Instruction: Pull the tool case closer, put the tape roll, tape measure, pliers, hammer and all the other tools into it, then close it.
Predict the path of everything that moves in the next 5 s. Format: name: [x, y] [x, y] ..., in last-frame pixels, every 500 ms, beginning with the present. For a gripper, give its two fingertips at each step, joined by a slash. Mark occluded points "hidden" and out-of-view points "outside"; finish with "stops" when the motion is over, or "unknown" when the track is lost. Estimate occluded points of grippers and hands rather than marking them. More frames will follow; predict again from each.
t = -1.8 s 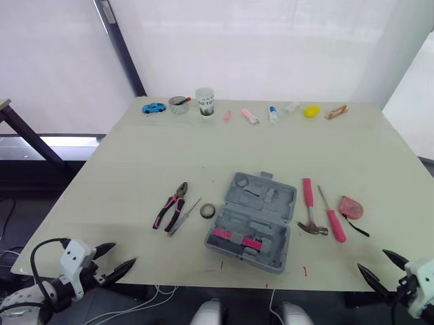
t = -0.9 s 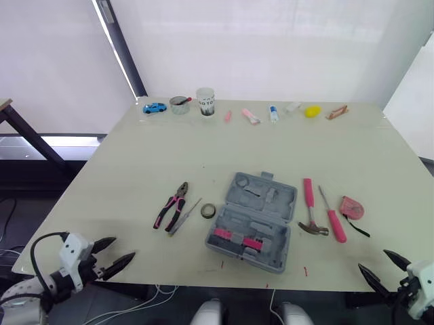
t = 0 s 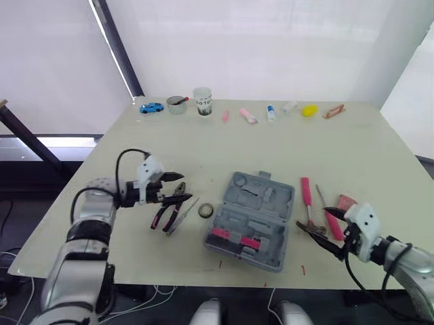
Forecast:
grey tool case: [250, 222] [250, 222] [250, 222] [250, 222] [249, 221] [249, 223] [254, 233] [259, 242] [261, 250] [260, 252] [259, 253]
left gripper: [184, 176]/[193, 195] [206, 189]/[209, 194] [211, 196]/[212, 198] [210, 199]/[211, 201] [215, 201]/[216, 203] [221, 205]/[222, 207] [223, 216]/[222, 218] [226, 227]/[223, 230] [225, 239]/[221, 242] [224, 241]/[220, 245] [223, 243]/[219, 246]
right gripper: [309, 233]/[323, 208] [296, 223]/[299, 217] [289, 223]/[289, 221] [286, 224]/[287, 222] [283, 222]/[284, 220] [282, 222]/[282, 220] [287, 229]/[288, 227] [292, 237]/[293, 235] [293, 244]/[294, 242] [292, 245]/[292, 243] [292, 247]/[292, 245]

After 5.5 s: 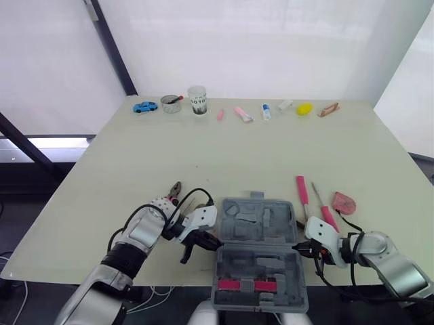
left gripper: [223, 244]/[219, 248] [224, 244]/[220, 248] [224, 244]/[220, 248] [223, 243]/[220, 246] [216, 237]/[216, 240] [189, 230]/[193, 235] [147, 225]/[156, 234] [126, 220]/[144, 240] [160, 202]/[162, 233] [188, 199]/[177, 230] [197, 204]/[186, 231]
right gripper: [292, 248]/[292, 246] [292, 249]/[293, 247] [293, 248]/[294, 247] [295, 248]/[295, 246] [307, 246]/[308, 245] [333, 242]/[339, 239] [366, 240]/[383, 233] [367, 261]/[391, 248] [332, 245]/[348, 221] [304, 234]/[314, 204] [299, 230]/[310, 200]

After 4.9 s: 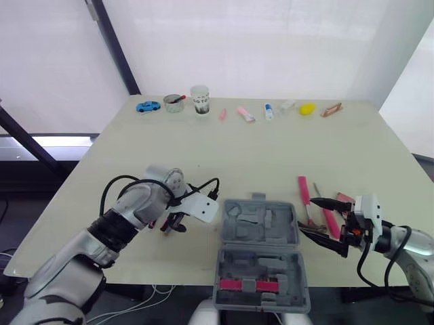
left gripper: [197, 204]/[186, 230] [200, 205]/[188, 230] [203, 204]/[191, 218] [212, 204]/[207, 213] [233, 198]/[229, 206] [241, 200]/[237, 209] [239, 206]/[234, 217] [238, 206]/[233, 216] [237, 205]/[233, 215] [237, 203]/[231, 218] [239, 200]/[228, 225]
right gripper: [299, 229]/[310, 199] [301, 236]/[310, 205] [302, 238]/[309, 206] [302, 235]/[309, 203] [306, 234]/[313, 203] [309, 236]/[316, 205] stops

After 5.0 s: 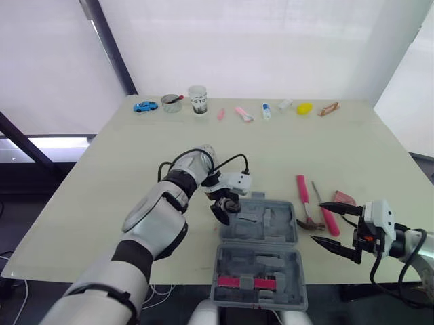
left gripper: [239, 200]/[228, 225] [243, 193]/[235, 218] [245, 188]/[240, 211] [240, 193]/[239, 204] [237, 195]/[238, 198] [238, 189]/[239, 197] [239, 193]/[240, 200] [238, 199]/[238, 206] [236, 202]/[236, 208] [221, 186]/[223, 192] [160, 214]/[171, 225]
right gripper: [311, 236]/[318, 204] [309, 235]/[318, 203] [308, 233]/[318, 202] [305, 230]/[317, 200] [303, 227]/[316, 199] [301, 228]/[313, 199] [301, 229]/[314, 200] [300, 228]/[313, 200] [302, 227]/[316, 199] [314, 217]/[330, 195] [344, 226]/[367, 212]

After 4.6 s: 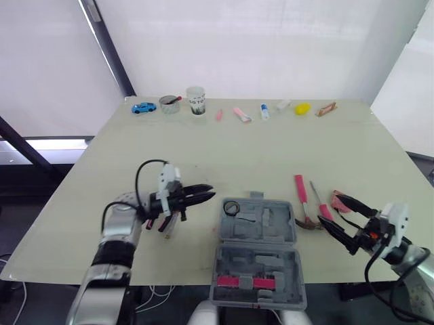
left gripper: [214, 188]/[216, 194] [146, 221]/[159, 233] [120, 238]/[141, 251] [162, 214]/[177, 236] [207, 198]/[212, 230] [225, 195]/[225, 232] [230, 194]/[229, 232] [232, 194]/[231, 232] [235, 194]/[233, 233] [239, 193]/[237, 232] [242, 193]/[240, 233]
right gripper: [317, 215]/[336, 195] [351, 228]/[374, 217] [368, 246]/[396, 238] [356, 228]/[386, 223] [340, 216]/[369, 213] [333, 217]/[359, 215] [331, 217]/[353, 215] [330, 216]/[347, 214] [330, 214]/[341, 213] [332, 212]/[336, 212] [337, 221]/[339, 219]

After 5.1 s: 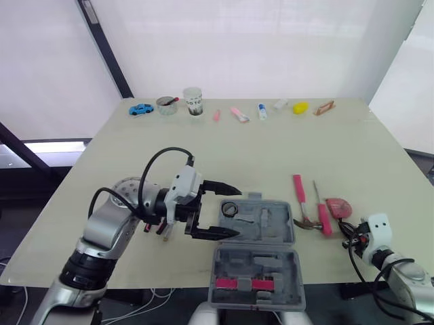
pink tape measure: [339, 208] [343, 232] [342, 253] [343, 253] [343, 253] [343, 251] [342, 251] [342, 251] [340, 246] [324, 221] [293, 211]
left gripper: [242, 194]/[240, 234] [245, 200]/[241, 240] [242, 208]/[235, 251] [235, 205]/[228, 248] [228, 203]/[222, 246] [221, 201]/[210, 244] [221, 201]/[208, 245] [222, 199]/[209, 245] [222, 200]/[210, 245] [216, 198]/[206, 241] [200, 195]/[196, 233]
right gripper: [338, 223]/[340, 221] [338, 248]/[340, 246] [336, 269]/[337, 267] [345, 268]/[350, 253] [354, 267]/[363, 238] [341, 268]/[344, 238] [337, 268]/[339, 239] [334, 265]/[338, 238] [332, 258]/[336, 233] [316, 233]/[321, 208] [289, 222]/[294, 200]

